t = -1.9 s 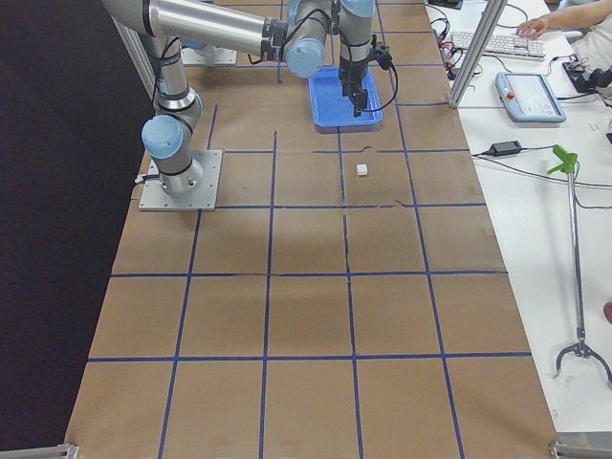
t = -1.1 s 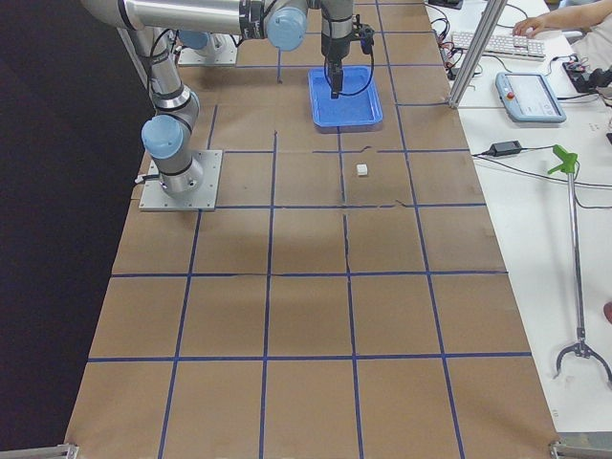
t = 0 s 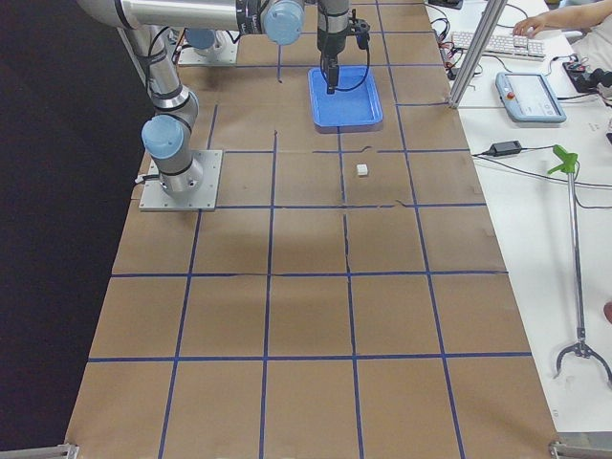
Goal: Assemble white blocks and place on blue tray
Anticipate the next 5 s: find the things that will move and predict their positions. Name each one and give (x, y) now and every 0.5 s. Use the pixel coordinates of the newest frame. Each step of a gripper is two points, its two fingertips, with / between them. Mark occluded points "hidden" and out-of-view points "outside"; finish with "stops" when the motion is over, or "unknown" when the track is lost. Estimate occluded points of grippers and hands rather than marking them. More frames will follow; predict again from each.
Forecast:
small white block: hidden hidden hidden hidden hidden hidden (352, 54) (345, 64) (338, 75) (339, 82) (341, 90)
robot's left gripper: outside (355, 3)/(357, 14) (360, 25)/(361, 36) (360, 31)/(360, 41) (361, 36)/(361, 42) (362, 35)/(362, 39) (357, 45)/(352, 48) (345, 66)/(337, 67) (344, 74)/(335, 74) (346, 80)/(338, 80) (346, 89)/(338, 89)
robot's right gripper: (327, 74)/(331, 94) (332, 82)/(343, 101) (336, 93)/(353, 109) (338, 106)/(362, 118) (347, 121)/(375, 128) (355, 132)/(383, 134) (357, 157)/(383, 155) (351, 170)/(375, 168) (351, 172)/(373, 170) (357, 171)/(368, 170) (362, 163)/(372, 162)

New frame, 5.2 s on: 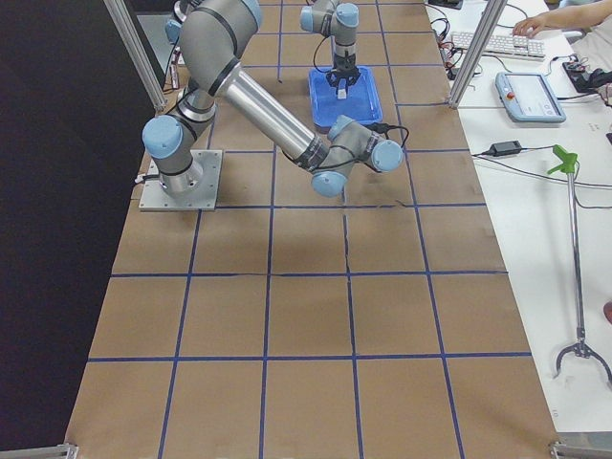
robot's left gripper: (345, 92)/(337, 93) (351, 86)/(332, 88) (344, 45)/(322, 46) (328, 8)/(306, 10) outside outside stops
robot's right gripper: (362, 153)/(372, 152) (351, 132)/(361, 132) (347, 115)/(356, 115) (345, 94)/(353, 94) (345, 97)/(353, 97) (344, 98)/(352, 98) (341, 99)/(349, 99) (339, 99)/(347, 100) stops

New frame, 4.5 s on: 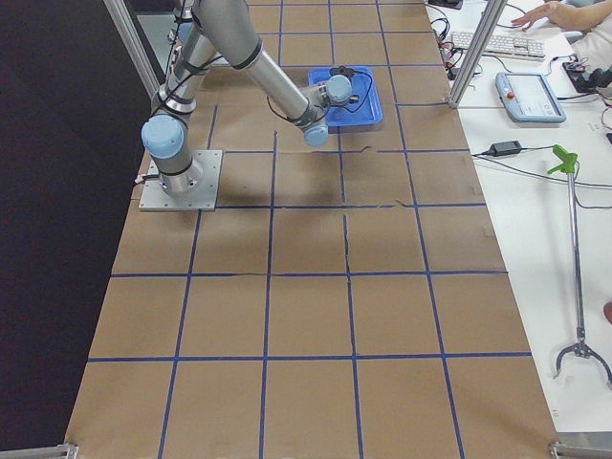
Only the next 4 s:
robot's right gripper: (336, 101)/(344, 101) (336, 100)/(344, 101) (336, 100)/(344, 101) (334, 100)/(346, 100) (335, 95)/(353, 97) (338, 88)/(358, 98) (339, 86)/(352, 102) (334, 64)/(340, 84) (332, 57)/(336, 77)

